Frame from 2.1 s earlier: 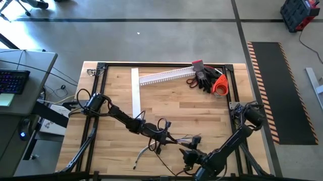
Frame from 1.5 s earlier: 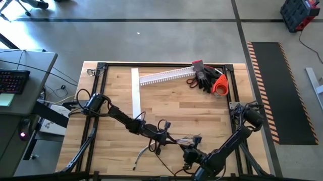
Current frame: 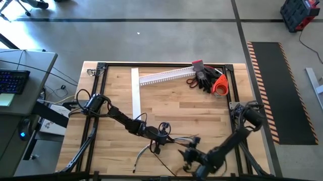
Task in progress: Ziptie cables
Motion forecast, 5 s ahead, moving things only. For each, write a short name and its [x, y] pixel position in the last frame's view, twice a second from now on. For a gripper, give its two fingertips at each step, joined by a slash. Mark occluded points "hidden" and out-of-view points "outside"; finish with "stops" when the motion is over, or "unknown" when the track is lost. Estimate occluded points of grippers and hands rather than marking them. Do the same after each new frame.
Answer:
bundle of thin wires: [161, 142] [161, 143] [160, 143] [161, 142] [160, 142] [160, 143] [160, 143] [161, 143] [162, 141] [166, 134] [166, 134]
black zip tie: [164, 163] [163, 163] [163, 163] [163, 163] [163, 163] [163, 164] [164, 164] [165, 164] [167, 163] [170, 160] [174, 159]
black zip tie: [184, 145] [183, 147] [182, 148] [184, 146] [185, 145] [184, 145] [185, 144] [186, 143] [187, 139] [190, 129] [190, 129]
robot's left gripper: [175, 142]/[175, 142] [175, 142]/[175, 142] [174, 142]/[174, 142] [173, 140]/[173, 141] [173, 140]/[173, 141] [172, 143]/[172, 143] [173, 140]/[172, 144] [173, 140]/[173, 142] [174, 139]/[174, 140] [179, 128]/[179, 128] [178, 129]/[178, 129]
robot's right gripper: [179, 150]/[180, 144] [176, 144]/[177, 142] [181, 150]/[181, 150] [196, 156]/[196, 156] [186, 155]/[187, 150] [175, 143]/[177, 139] [181, 139]/[181, 139] [181, 140]/[181, 140] [191, 137]/[191, 137] [207, 121]/[207, 121] [189, 136]/[189, 131]

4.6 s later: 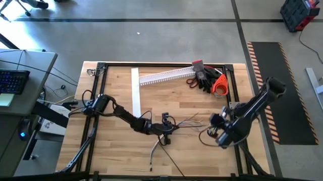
bundle of thin wires: [167, 132] [166, 134] [166, 136] stops
black zip tie: [171, 159] [174, 159] [176, 159] [176, 159] stops
black zip tie: [191, 127] [190, 130] [190, 132] [190, 133] [190, 133] stops
robot's left gripper: [179, 127]/[179, 127] [178, 130]/[178, 130] [178, 132]/[178, 132] [177, 132]/[177, 134] [177, 133]/[177, 135] stops
robot's right gripper: [210, 118]/[210, 118] [185, 138]/[185, 132] [179, 134]/[180, 131] [180, 132]/[180, 132] [180, 132]/[180, 132] [180, 135]/[180, 135] [192, 139]/[192, 139] [191, 141]/[192, 136] [180, 138]/[180, 134] [178, 135]/[178, 133] [178, 135]/[178, 133]

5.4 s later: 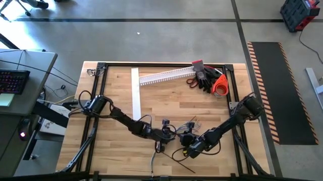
robot's right gripper: [178, 134]/[178, 134] [178, 134]/[178, 134] [184, 137]/[184, 137] [204, 138]/[204, 138] [188, 147]/[189, 140] [177, 137]/[178, 133] [176, 135]/[176, 132] [177, 135]/[177, 135] [188, 139]/[188, 139] [176, 138]/[177, 134] [175, 135]/[175, 135]

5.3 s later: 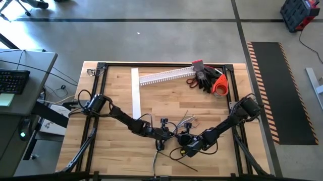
black zip tie: [189, 139] [189, 137] [189, 137] [188, 139] [188, 140] [188, 140] [188, 141] [189, 141] [192, 144] [193, 145] [195, 144]
robot's left gripper: [174, 135]/[174, 135] [173, 135]/[173, 135] [174, 135]/[173, 138] [173, 134]/[172, 138] [173, 133]/[172, 137] [173, 134]/[173, 136] [173, 135]/[173, 135] [173, 135]/[173, 135] [173, 135]/[173, 135] [167, 137]/[167, 139] [155, 156]/[156, 158]
robot's right gripper: [176, 135]/[176, 135] [182, 137]/[182, 137] [179, 136]/[180, 133] [177, 137]/[178, 133] [174, 136]/[175, 133] [174, 136]/[174, 134] [174, 136]/[174, 133] [175, 136]/[175, 136] [182, 138]/[182, 138] [182, 141]/[183, 135] [176, 143]/[177, 135]

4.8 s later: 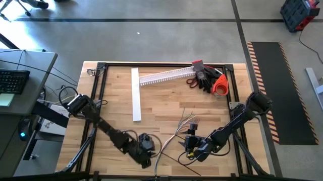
bundle of thin wires: [169, 140] [168, 140] [169, 137] [175, 126] stops
black zip tie: [181, 164] [181, 163] [179, 157] [169, 148] stops
black zip tie: [194, 144] [193, 144] [184, 144] [180, 150] stops
white slotted cable duct: [168, 75] [168, 75] [168, 75] [168, 75] [168, 75] [168, 77] [166, 90] [166, 107] [162, 110] stops
red-handled scissors: [194, 79] [194, 79] [194, 79] [194, 79] [194, 79] [194, 79] [194, 82] [193, 92] stops
robot's left gripper: [155, 150]/[156, 153] [157, 155]/[158, 158] [150, 136]/[152, 139] [141, 106]/[142, 109] [147, 79]/[149, 83] [150, 84]/[151, 86] [151, 106]/[151, 107] [148, 124]/[148, 124] [146, 129]/[148, 132] [147, 150]/[147, 150] [144, 148]/[144, 148]
robot's right gripper: [179, 142]/[180, 134] [172, 145]/[170, 138] [168, 133]/[168, 132] [174, 125]/[174, 125] [169, 125]/[168, 118] [167, 120]/[166, 112] [176, 123]/[175, 116] [190, 131]/[190, 124] [188, 130]/[187, 123] [188, 131]/[187, 125] [187, 132]/[185, 125]

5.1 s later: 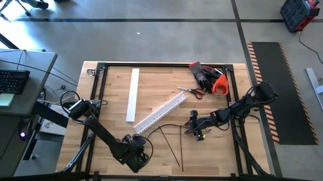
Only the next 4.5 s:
bundle of thin wires: [175, 126] [175, 126] [172, 127] [166, 126] [161, 116] [161, 111] stops
black zip tie: [170, 147] [170, 147] [166, 149] [164, 149] [169, 137] [170, 131] [172, 128] [172, 123] stops
black zip tie: [182, 149] [182, 149] [183, 148] [184, 142] [187, 121] [189, 115] [189, 114] [189, 111] stops
robot's left gripper: [143, 146]/[143, 147] [143, 143]/[146, 146] [142, 147]/[142, 147] [133, 142]/[133, 142] [137, 141]/[137, 141] [138, 133]/[138, 133] [135, 136]/[137, 138] [138, 137]/[141, 140] [148, 133]/[151, 137] [153, 131]/[156, 135]
robot's right gripper: [187, 132]/[185, 125] [187, 132]/[185, 125] [189, 130]/[188, 127] [179, 121]/[179, 120] [175, 100]/[175, 100] [178, 94]/[178, 94] [179, 93]/[179, 93] [177, 97]/[175, 96] [181, 94]/[179, 89] [191, 99]/[191, 97]

